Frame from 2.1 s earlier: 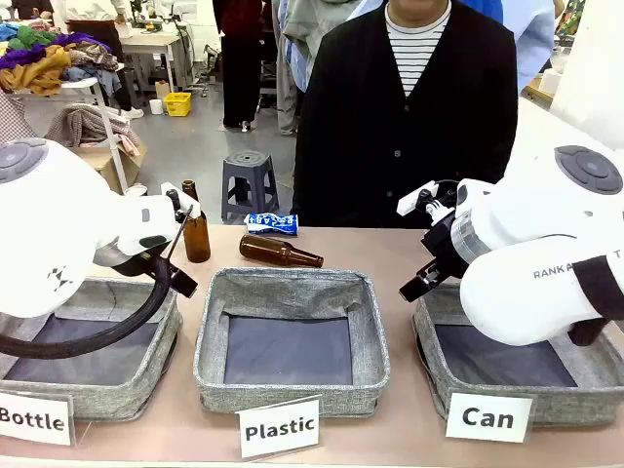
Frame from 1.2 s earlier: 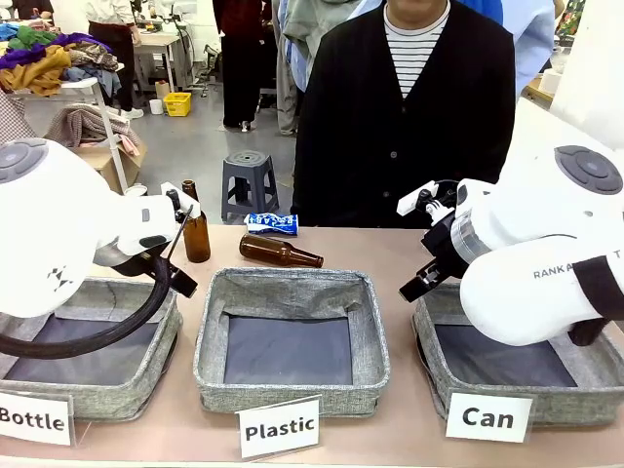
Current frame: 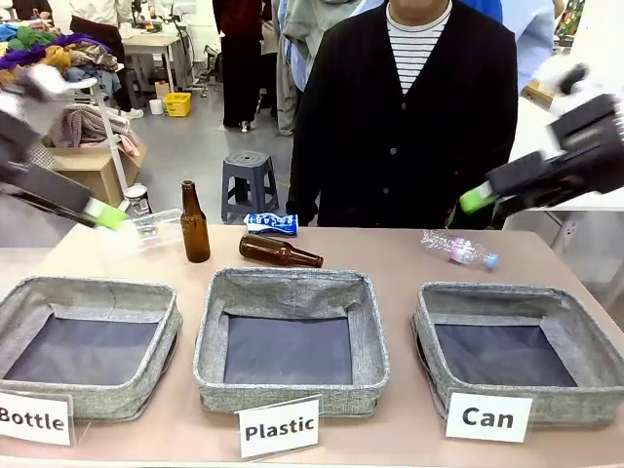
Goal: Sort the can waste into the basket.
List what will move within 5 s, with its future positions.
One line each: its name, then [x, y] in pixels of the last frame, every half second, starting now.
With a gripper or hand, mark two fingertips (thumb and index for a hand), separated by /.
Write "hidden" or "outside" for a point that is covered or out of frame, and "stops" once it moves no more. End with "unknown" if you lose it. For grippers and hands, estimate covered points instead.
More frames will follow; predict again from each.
large clear plastic bottle: [138, 232] [138, 232] [138, 232] [138, 232] [138, 232] [137, 230] [135, 206] [151, 165] [196, 242] [241, 318] [241, 318]
left gripper: [127, 222]/[73, 161] outside outside outside outside [9, 173]/[0, 132] outside outside outside outside outside
right gripper: [461, 205]/[492, 213] [608, 149]/[618, 191] outside outside outside outside outside outside outside outside outside
hand on the left: outside [315, 199]/[309, 209] [290, 147]/[283, 157] [223, 154]/[207, 156] [182, 202]/[154, 195] [150, 238]/[110, 224] [155, 213]/[104, 197] [181, 159]/[120, 145] [228, 216]/[176, 218] [275, 274]/[232, 291] [290, 201]/[280, 209]

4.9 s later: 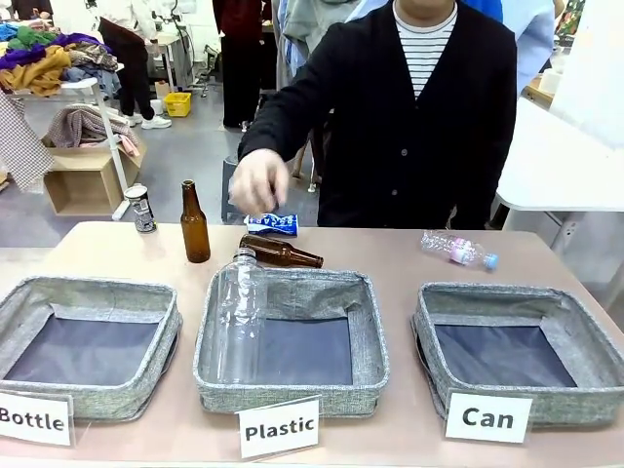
small plastic bottle with pink label and blue cap: [458, 250] [458, 250] [458, 250] [458, 250] [458, 250] [458, 250] [458, 250] [457, 247] [447, 233] [421, 225] [376, 254]
left gripper: outside [74, 191]/[51, 162] [144, 208]/[137, 172] [216, 226]/[227, 182] [229, 233]/[243, 185] [253, 206]/[264, 169] [271, 200]/[276, 170] [276, 219]/[279, 192] [277, 231]/[280, 202] [261, 208]/[264, 178] [144, 174]/[151, 135]
hand on the left: [282, 203]/[269, 210] [325, 196]/[321, 206] outside outside outside outside outside outside outside outside outside
hand on the right: outside outside outside outside [430, 225]/[435, 237] [436, 220]/[443, 241] [446, 227]/[445, 251] [449, 232]/[444, 253] [441, 220]/[436, 236] [414, 210]/[405, 228] [364, 237]/[355, 254]

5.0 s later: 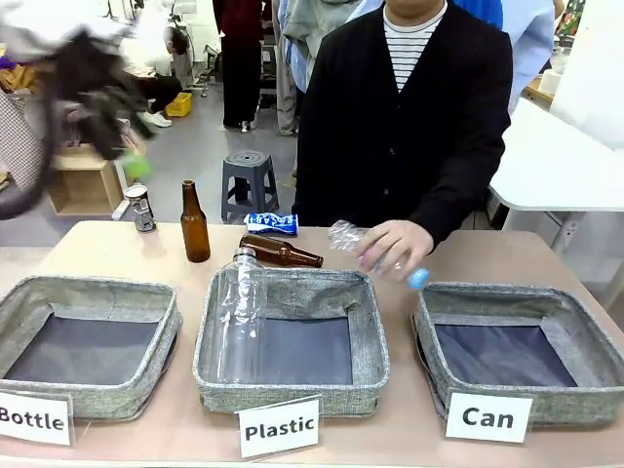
small plastic bottle with pink label and blue cap: [376, 254] [338, 279] [289, 350] [298, 351] [312, 353] [320, 354] stops
left gripper: [144, 174]/[151, 135] outside [16, 197]/[33, 150] [165, 177]/[181, 136] [262, 180]/[272, 145] [280, 193]/[285, 163] [280, 206]/[284, 179] [278, 222]/[282, 195] [272, 201]/[284, 177] [262, 156]/[287, 136] outside
hand on the left: outside outside outside outside outside outside outside [310, 230]/[302, 238] [306, 209]/[300, 217] [300, 173]/[295, 183] [275, 179]/[266, 188]
hand on the right: [364, 237]/[355, 254] [327, 258]/[314, 281] [340, 257]/[337, 272] [404, 207]/[399, 218] [414, 210]/[416, 221] outside outside outside outside outside outside

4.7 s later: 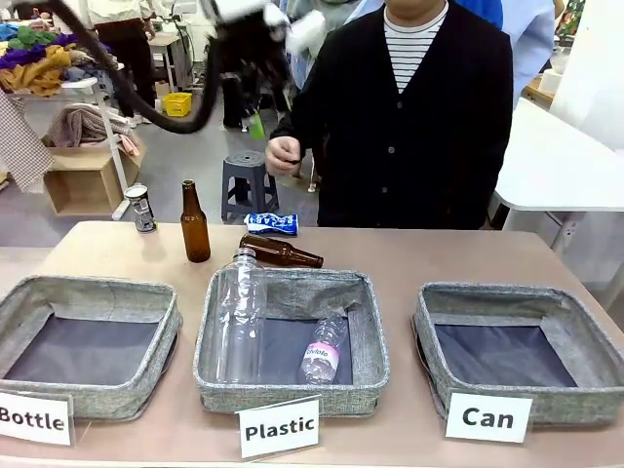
brown glass bottle: [194, 224] [194, 224] [194, 224] [174, 248] [141, 287] [108, 326] [77, 342] [48, 344] [73, 342] stops
left gripper: [258, 137]/[289, 119] outside outside outside outside outside outside outside [72, 175]/[72, 123] [175, 196]/[181, 147] [211, 195]/[219, 148]
hand on the left: [297, 159]/[293, 169] [260, 192]/[248, 200] [222, 225]/[202, 232] [188, 253]/[157, 255] [156, 277]/[111, 272] [125, 302]/[66, 289] [153, 265]/[109, 259] [220, 186]/[211, 196] [327, 191]/[323, 203] outside outside

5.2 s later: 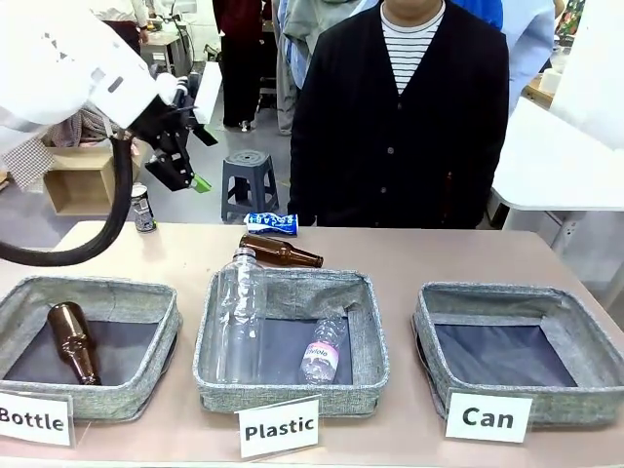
brown glass bottle: [74, 343] [74, 343] [74, 343] [74, 343] [74, 343] [74, 343] [74, 343] [74, 343] [74, 343] [70, 345] [62, 346]
brown glass bottle: [279, 253] [279, 253] [279, 253] [279, 253] [279, 254] [279, 252] [258, 197] [180, 242] [129, 312] [112, 343] [105, 347]
left gripper: [208, 189]/[215, 142] [251, 179]/[254, 147] [266, 180]/[270, 153] [124, 94]/[124, 57] outside outside [97, 118]/[100, 96] [39, 89]/[44, 73] outside outside outside
hand on the left: outside [323, 227]/[314, 235] [331, 184]/[330, 192] [306, 220]/[292, 227] [283, 246]/[278, 266] [289, 243]/[281, 264] [267, 187]/[258, 209] [198, 232]/[167, 252] [152, 307]/[113, 314] [150, 307]/[101, 308] [212, 226]/[190, 230]

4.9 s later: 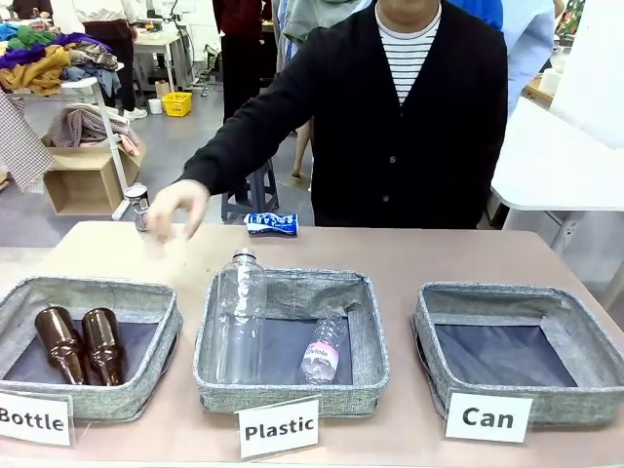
left gripper: outside [59, 101]/[59, 82] [181, 144]/[179, 114] [247, 183]/[248, 154] [262, 210]/[264, 181] [268, 231]/[270, 203] [267, 241]/[270, 213] [269, 242]/[272, 215] stops
hand on the left: [188, 236]/[162, 240] [308, 185]/[303, 193] outside outside outside outside outside outside outside outside outside

